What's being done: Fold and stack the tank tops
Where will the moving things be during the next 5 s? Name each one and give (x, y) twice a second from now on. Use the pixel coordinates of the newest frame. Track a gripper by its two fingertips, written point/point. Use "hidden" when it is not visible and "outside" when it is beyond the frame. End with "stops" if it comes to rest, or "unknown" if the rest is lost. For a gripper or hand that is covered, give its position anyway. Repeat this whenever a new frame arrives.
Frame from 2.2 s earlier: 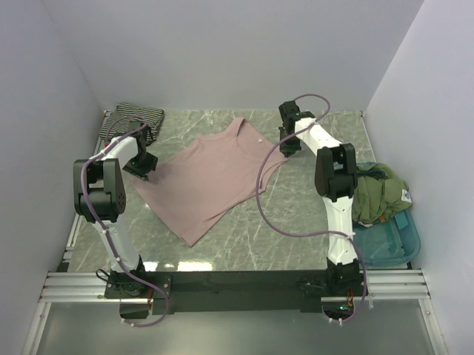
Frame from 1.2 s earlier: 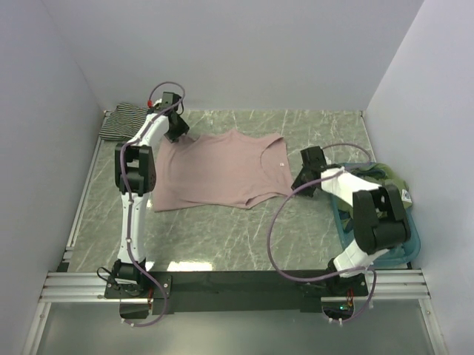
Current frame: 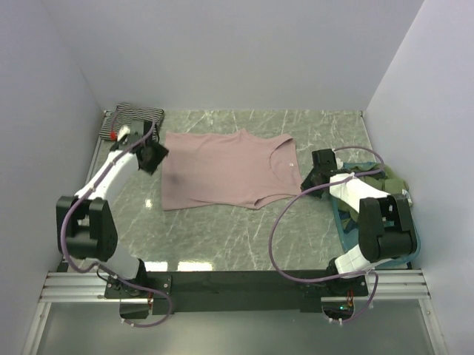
robot's left gripper: (157, 167)/(165, 155) (165, 198)/(170, 186) (170, 202)/(174, 191) (171, 202)/(172, 200) (160, 182)/(161, 180) (162, 213)/(165, 208) (157, 182)/(166, 173) (155, 174)/(166, 167) (161, 183)/(170, 179) (164, 183)/(165, 183) (165, 191)/(165, 191)
robot's right gripper: (304, 191)/(304, 191) (303, 190)/(304, 190) (303, 190)/(304, 190) (303, 190)/(303, 190) (302, 192)/(302, 192) (301, 192)/(304, 194) (259, 191)/(264, 191) (242, 199)/(247, 198) stops

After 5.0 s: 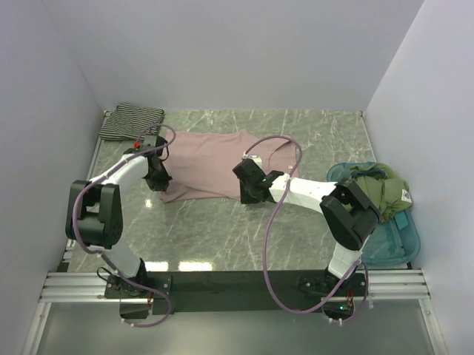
pink tank top: (227, 166) (228, 166) (228, 167) (228, 167) (228, 167) (228, 168) (228, 170) (227, 174) stops
robot's left gripper: (165, 189)/(165, 189) (165, 196)/(167, 195) (165, 207)/(167, 207) (165, 205)/(166, 204) (164, 205)/(164, 205) (162, 205)/(162, 205) (160, 206)/(160, 206) (161, 219)/(161, 219) (158, 223)/(165, 214) (161, 230)/(167, 220) (161, 223)/(163, 219)
robot's right gripper: (244, 200)/(246, 200) (244, 200)/(247, 200) (244, 201)/(249, 200) (245, 204)/(253, 203) (242, 199)/(250, 199) (244, 201)/(251, 201) (250, 203)/(250, 203) (255, 206)/(255, 206) (254, 208)/(260, 208) stops

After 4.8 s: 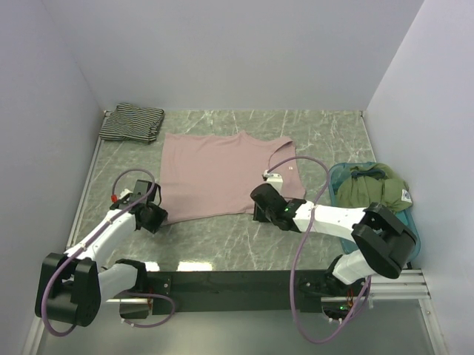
robot's left gripper: (160, 226)/(165, 219) (161, 221)/(161, 221) (157, 221)/(157, 221) (155, 222)/(155, 222) (155, 222)/(155, 222) (154, 222)/(154, 222) (154, 218)/(154, 218) (161, 188)/(161, 188) (157, 181)/(157, 181) (157, 177)/(157, 177) (159, 176)/(159, 176)
robot's right gripper: (255, 212)/(261, 212) (251, 213)/(259, 213) (251, 214)/(259, 213) (245, 213)/(253, 212) (246, 215)/(253, 214) (249, 215)/(249, 215) (249, 215)/(249, 215) (248, 190)/(248, 190) (248, 186)/(248, 186) (247, 180)/(247, 180) (248, 180)/(248, 180)

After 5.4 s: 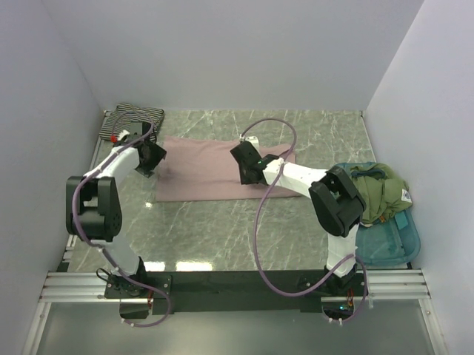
robot's left gripper: (153, 172)/(163, 159) (152, 176)/(160, 165) (168, 160)/(175, 151) (168, 145)/(176, 137) (155, 135)/(164, 129) (159, 135)/(169, 131) (163, 136)/(173, 132) (157, 139)/(171, 134) (145, 150)/(155, 138) (159, 207)/(167, 195) (160, 211)/(168, 199)
robot's right gripper: (247, 178)/(253, 178) (245, 169)/(251, 169) (242, 175)/(247, 175) (246, 170)/(251, 170) (246, 139)/(251, 140) (239, 133)/(247, 134) (239, 133)/(246, 135) (245, 135)/(252, 137) (263, 140)/(271, 142) (271, 192)/(278, 195) (271, 196)/(277, 198)

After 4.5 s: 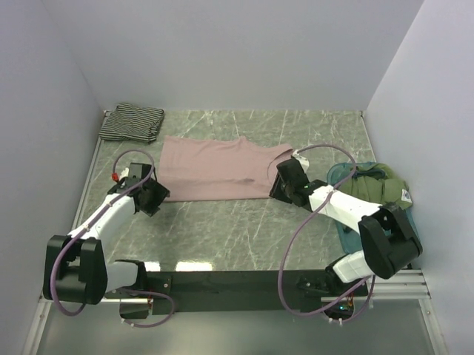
pink tank top: (227, 170) (227, 170) (227, 171) (231, 182) (233, 195) stops
robot's left gripper: (159, 207)/(167, 195) (160, 211)/(168, 199) (163, 202)/(164, 201) (162, 207)/(162, 207) (163, 228)/(164, 227) (159, 187)/(168, 178) (170, 157)/(179, 152) (166, 155)/(175, 151) (164, 158)/(174, 155) stops
robot's right gripper: (271, 192)/(278, 195) (271, 196)/(277, 198) (274, 194)/(276, 195) (284, 207)/(284, 207) (283, 228)/(283, 228) (261, 195)/(272, 197) (252, 158)/(260, 159) (251, 162)/(259, 162) (249, 158)/(258, 158) (250, 160)/(257, 160) (255, 159)/(255, 159)

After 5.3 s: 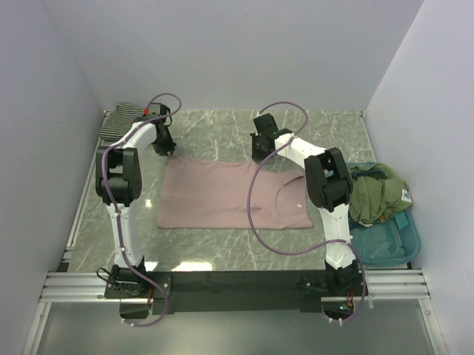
robot's left gripper: (168, 155)/(171, 154) (169, 154)/(175, 151) (169, 155)/(174, 153) (169, 156)/(173, 155) (170, 157)/(172, 157) (173, 156)/(173, 156) (169, 149)/(169, 149) (164, 169)/(164, 169) (161, 176)/(161, 176) (161, 180)/(161, 180) (162, 180)/(162, 180)
robot's right gripper: (255, 159)/(255, 159) (251, 155)/(257, 156) (250, 158)/(257, 158) (250, 160)/(256, 160) (249, 163)/(256, 163) (252, 162)/(253, 162) (254, 158)/(254, 158) (259, 168)/(259, 168) (261, 183)/(261, 183) (256, 183)/(264, 183) (249, 173)/(257, 174)

